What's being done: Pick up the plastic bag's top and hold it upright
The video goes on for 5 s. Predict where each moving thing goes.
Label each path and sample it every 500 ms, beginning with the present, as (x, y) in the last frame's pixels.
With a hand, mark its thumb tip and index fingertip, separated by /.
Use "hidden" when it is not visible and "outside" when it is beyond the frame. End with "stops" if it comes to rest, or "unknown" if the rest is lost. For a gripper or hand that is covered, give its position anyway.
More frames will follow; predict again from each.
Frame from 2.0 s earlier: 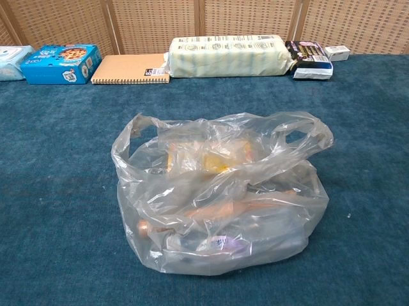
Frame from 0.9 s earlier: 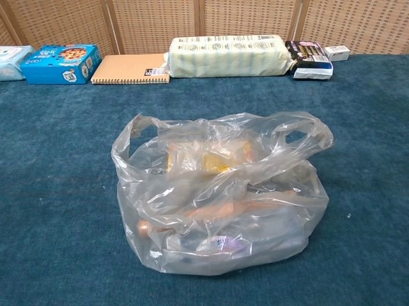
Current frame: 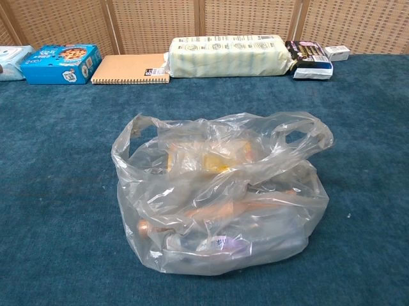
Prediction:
clear plastic bag with groceries: (220, 193) (220, 193) (220, 193) (222, 193) (223, 192) (223, 189) (223, 187) (222, 188) (223, 188) (223, 183) (223, 162)
left robot hand: outside (0, 135)/(25, 117) (64, 149)/(86, 134) (120, 162)/(137, 147) (166, 114)/(181, 130) (168, 24)/(210, 81) (143, 10)/(200, 74) (170, 23)/(214, 86) (197, 11)/(245, 73) (181, 0)/(246, 36) outside

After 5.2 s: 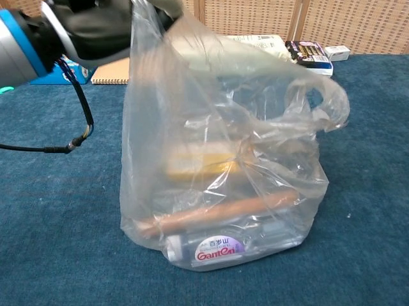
clear plastic bag with groceries: (222, 150) (226, 135) (224, 129) (220, 127) (224, 128) (229, 131) (232, 132) (233, 131) (235, 126) (237, 122) (242, 121)
right robot hand: outside outside outside outside outside (372, 109)/(366, 16) (333, 98)/(327, 3) (299, 85)/(293, 0) (280, 30)/(281, 0) outside outside

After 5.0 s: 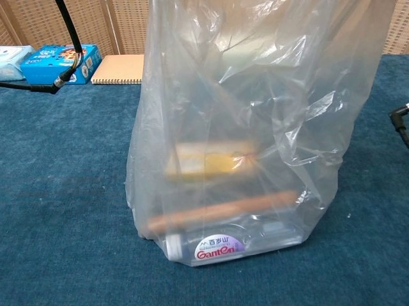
clear plastic bag with groceries: (242, 121) (239, 124) (234, 124) (228, 123) (226, 124) (223, 124) (224, 122) (224, 122) (221, 121) stops

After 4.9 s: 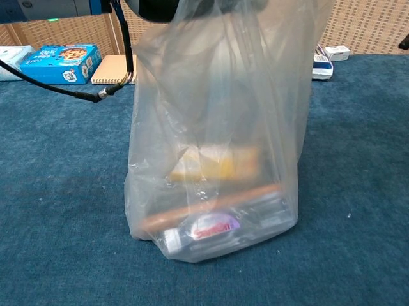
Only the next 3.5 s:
clear plastic bag with groceries: (220, 121) (220, 121) (215, 117) (214, 117) (211, 117) (211, 115) (209, 108) (209, 104)

